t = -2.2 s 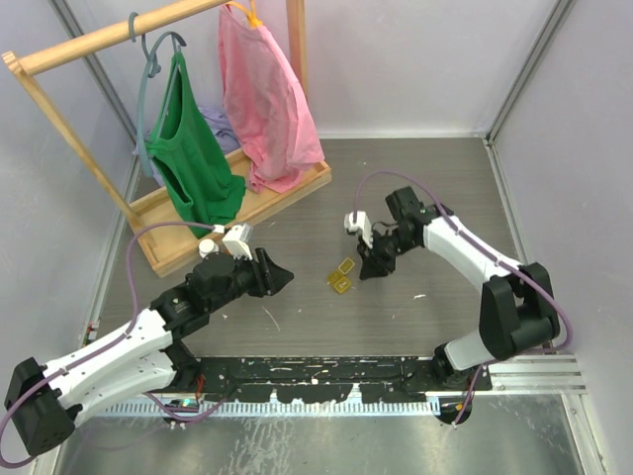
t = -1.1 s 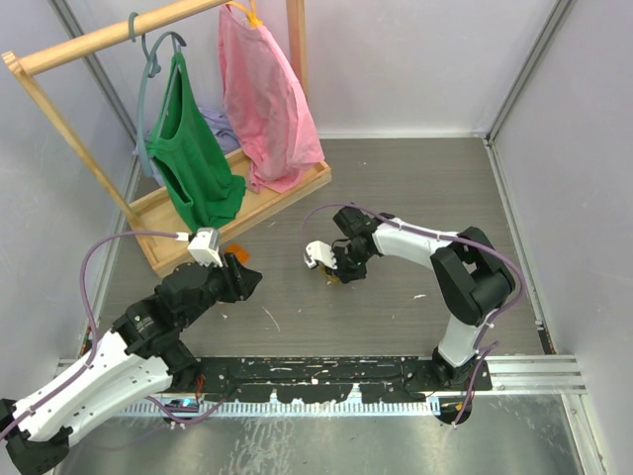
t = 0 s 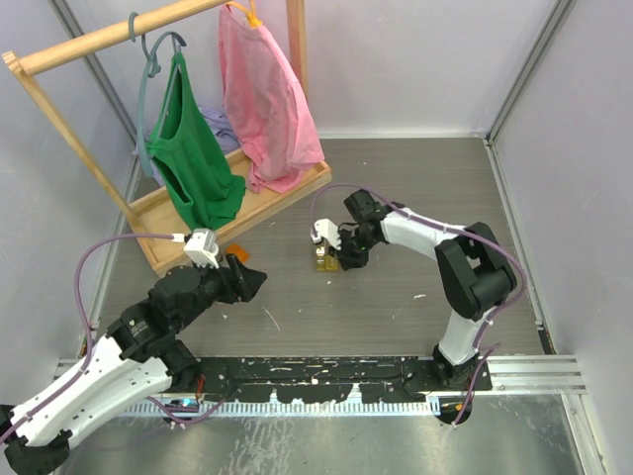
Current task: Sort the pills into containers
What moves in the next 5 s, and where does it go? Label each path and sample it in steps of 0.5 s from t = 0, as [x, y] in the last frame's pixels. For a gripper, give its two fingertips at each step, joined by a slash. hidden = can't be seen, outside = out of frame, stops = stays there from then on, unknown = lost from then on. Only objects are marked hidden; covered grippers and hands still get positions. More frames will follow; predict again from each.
white pill bottle with blue label: hidden hidden hidden [211, 254] [210, 254] [209, 254] [210, 253] [220, 255] [260, 262] [301, 270] [330, 272]
robot's left gripper: [243, 272]/[265, 273] [238, 264]/[270, 266] [202, 260]/[239, 256] [189, 263]/[223, 253] [194, 253]/[215, 245] [195, 248]/[212, 242] [200, 247]/[212, 243] [202, 246]/[214, 242] [229, 254]/[240, 250] [279, 264]/[288, 262] [314, 267]/[322, 266]
robot's right gripper: [344, 268]/[344, 264] [350, 264]/[349, 243] [352, 270]/[352, 248] [354, 266]/[354, 245] [354, 267]/[354, 246] [354, 267]/[354, 247] [354, 268]/[354, 248] [354, 270]/[353, 249] [354, 277]/[351, 254] [355, 283]/[349, 253] [346, 288]/[341, 257]

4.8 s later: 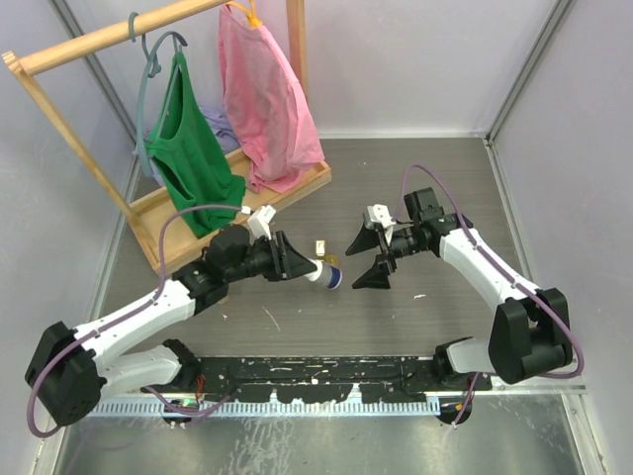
white pill bottle with blue label: [325, 274] [336, 270] [337, 267] [338, 265] [339, 265] [339, 264] [340, 265] [344, 270] [348, 279] stops
white bottle cap: [313, 269] [324, 266] [326, 265] [327, 263] [327, 263] [327, 262] [328, 264] [331, 271] [335, 282] stops
robot's left gripper: [306, 267]/[314, 266] [318, 265]/[326, 263] [322, 264]/[329, 262] [323, 261]/[331, 259] [324, 262]/[331, 259] [325, 260]/[332, 258] [325, 261]/[332, 258] [302, 251]/[319, 259] [319, 270]/[330, 310] [332, 271]/[338, 298] [335, 270]/[341, 294]
robot's right gripper: [352, 285]/[345, 254] [338, 290]/[334, 259] [333, 287]/[331, 259] [331, 283]/[329, 260] [330, 280]/[329, 261] [330, 282]/[328, 261] [330, 281]/[329, 263] [337, 287]/[332, 269] [344, 298]/[337, 278] stops

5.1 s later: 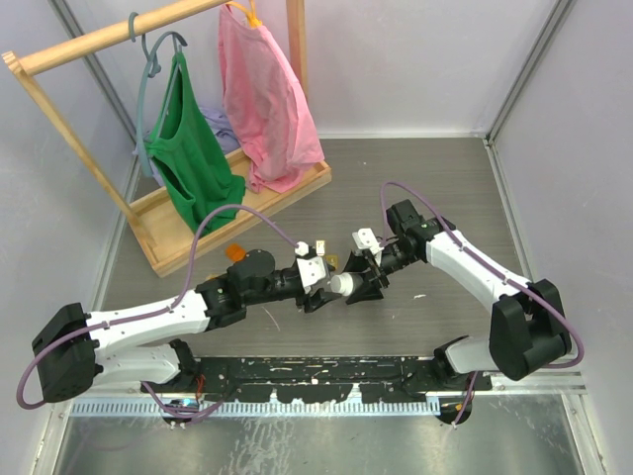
robot's left gripper: [335, 270]/[342, 294] [335, 269]/[342, 294] [336, 268]/[343, 293] [340, 277]/[344, 290] [330, 272]/[338, 277] [329, 270]/[339, 269] [308, 263]/[331, 274] [315, 261]/[331, 299] [332, 265]/[341, 298] [335, 268]/[342, 291] [337, 272]/[342, 287]
robot's right gripper: [345, 301]/[338, 281] [345, 301]/[338, 281] [345, 301]/[338, 282] [346, 301]/[338, 282] [339, 292]/[332, 273] [338, 288]/[333, 269] [343, 291]/[337, 273] [345, 296]/[339, 277] stops

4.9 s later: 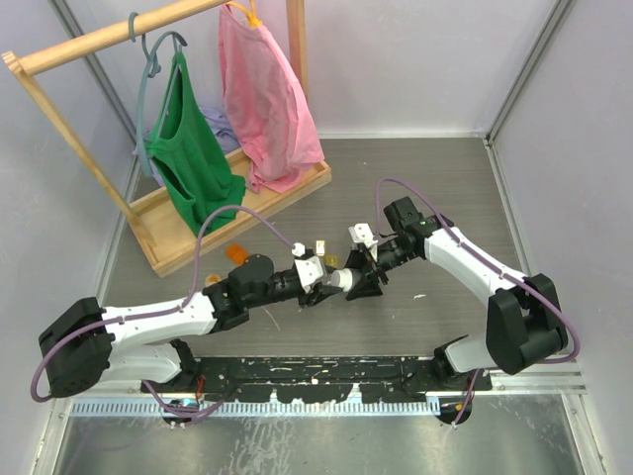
robot's left gripper: [337, 272]/[342, 286] [332, 273]/[341, 280] [332, 276]/[341, 276] [322, 269]/[347, 273] [312, 268]/[334, 290] [320, 258]/[335, 294] [331, 259]/[340, 290] [335, 263]/[342, 287] [338, 265]/[342, 282] [338, 270]/[343, 280] [336, 274]/[344, 276]

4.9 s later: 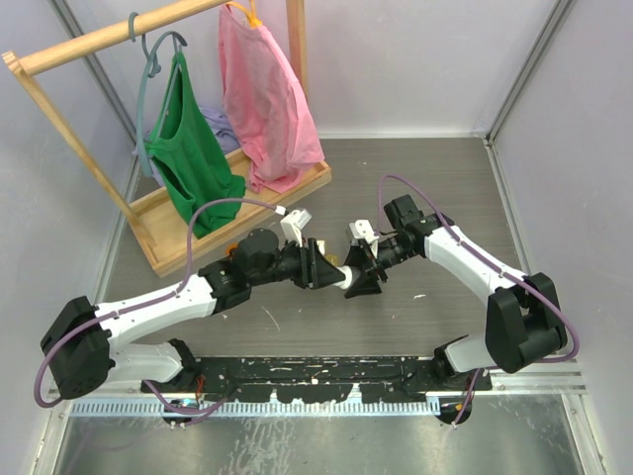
white bottle cap: [339, 277] [339, 277] [339, 276] [338, 276] [337, 276] [337, 276] [337, 276] [337, 277] [338, 275] [334, 272] [323, 268]
robot's left gripper: [335, 273]/[344, 276] [335, 274]/[345, 275] [325, 276]/[347, 278] [312, 269]/[330, 295] [327, 258]/[337, 299] [333, 259]/[339, 292] [338, 263]/[342, 285] [339, 269]/[342, 284] [335, 272]/[344, 276] [326, 269]/[335, 264] [312, 266]/[321, 261]

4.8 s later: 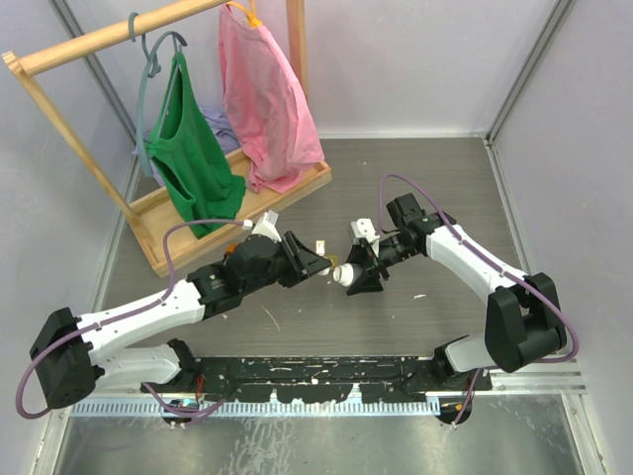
white pill bottle with blue label: [351, 273] [351, 273] [354, 269] [389, 207] [500, 90] [423, 147] [370, 210] [359, 242] [358, 245] [354, 247] [351, 248]
white bottle cap: [323, 268] hidden hidden [261, 295] stops
robot's left gripper: [319, 268]/[328, 262] [282, 280]/[294, 278] [246, 290]/[272, 291] [261, 270]/[295, 273] [274, 269]/[304, 276] [275, 269]/[303, 278] [278, 275]/[292, 279] [295, 273]/[298, 273] [312, 268]/[315, 268] [313, 274]/[316, 274] [302, 268]/[307, 267]
robot's right gripper: [346, 292]/[341, 273] [347, 291]/[341, 272] [350, 287]/[345, 269] [375, 221]/[382, 207] [465, 90]/[480, 75] [401, 126]/[404, 106] [350, 238]/[350, 219] [352, 261]/[351, 242] [352, 261]/[352, 243] [351, 272]/[350, 254] [347, 264]/[343, 246]

